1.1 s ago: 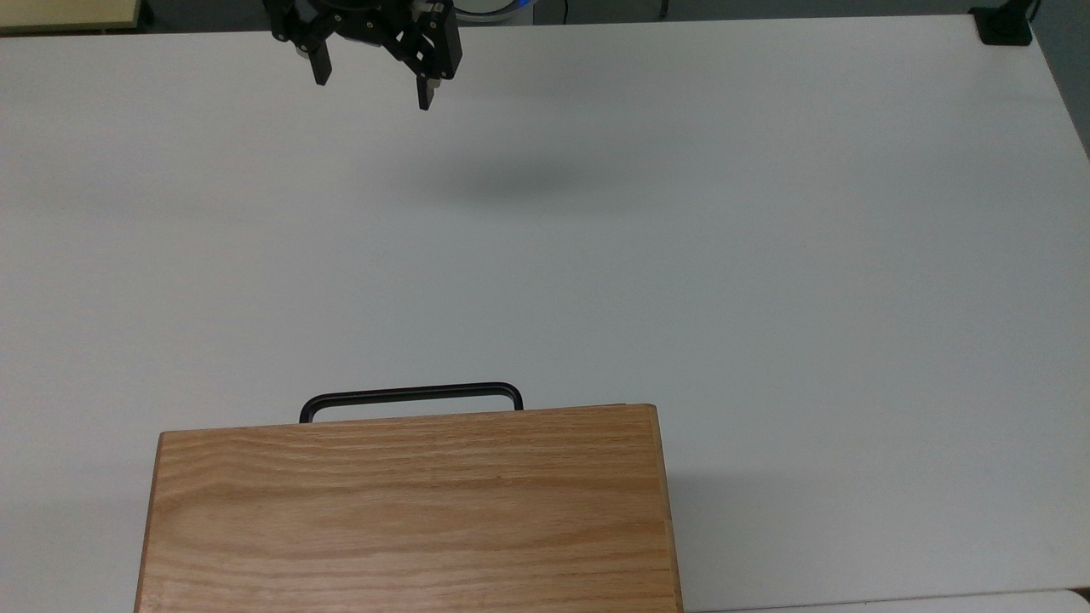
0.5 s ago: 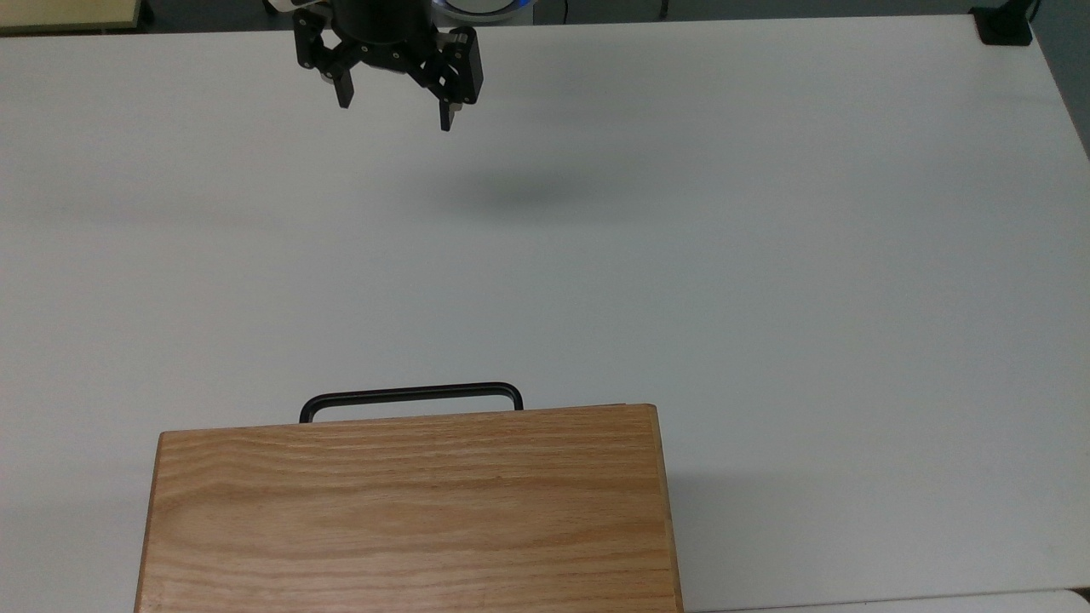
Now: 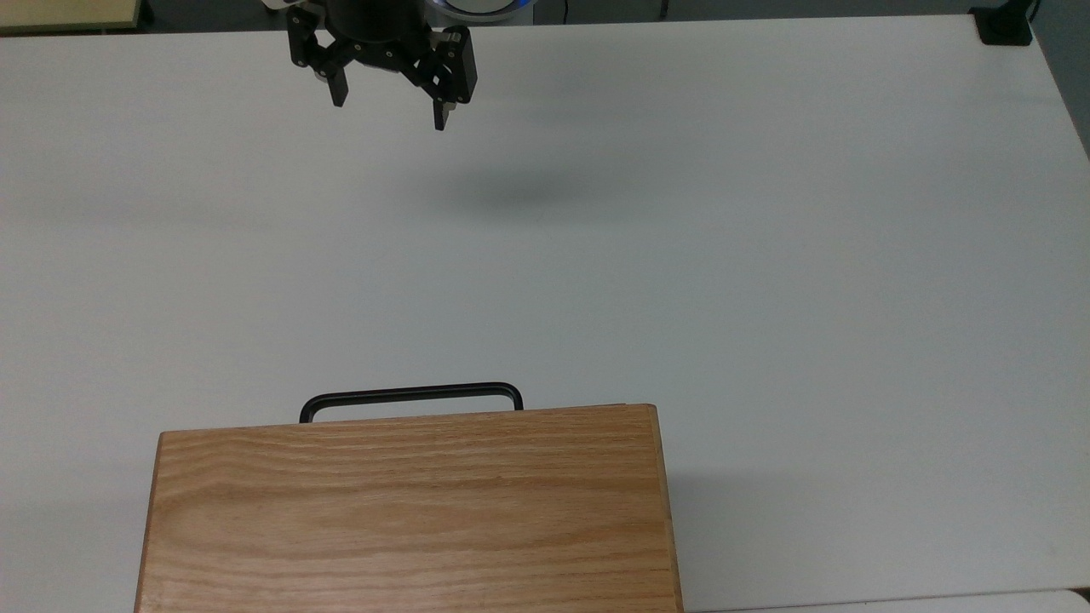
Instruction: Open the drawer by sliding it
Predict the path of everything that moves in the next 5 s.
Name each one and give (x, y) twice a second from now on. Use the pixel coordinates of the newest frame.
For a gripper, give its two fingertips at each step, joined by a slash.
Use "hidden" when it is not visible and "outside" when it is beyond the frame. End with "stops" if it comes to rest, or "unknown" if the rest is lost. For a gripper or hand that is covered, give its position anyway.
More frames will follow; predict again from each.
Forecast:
wooden drawer with black handle: (414, 545) (414, 545) (414, 545) (414, 545) (414, 545) (414, 543) (414, 534) (414, 477) (415, 385) (416, 327) (416, 307)
gripper: (348, 101)/(439, 122) (333, 106)/(421, 132) (300, 174)/(360, 216) (342, 280)/(341, 330) (381, 334)/(373, 382) (413, 380)/(411, 406) (413, 391)/(411, 402) (412, 346)/(410, 356) (412, 242)/(412, 250) (415, 185)/(416, 193) (415, 134)/(419, 153)

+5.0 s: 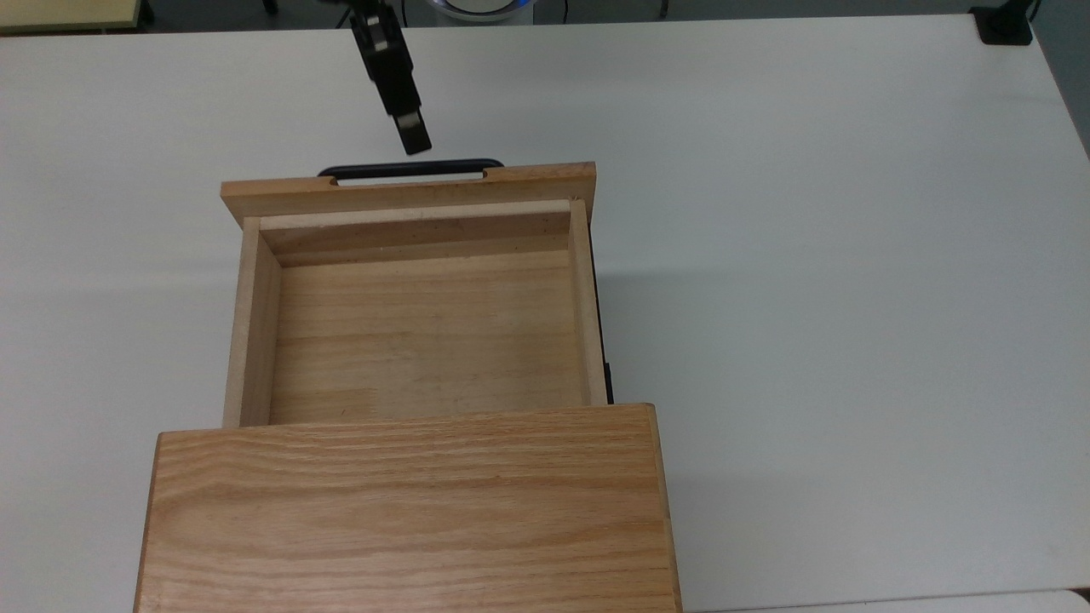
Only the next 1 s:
gripper: (414, 130)/(419, 150) (409, 54)/(478, 74) (398, 41)/(492, 52)

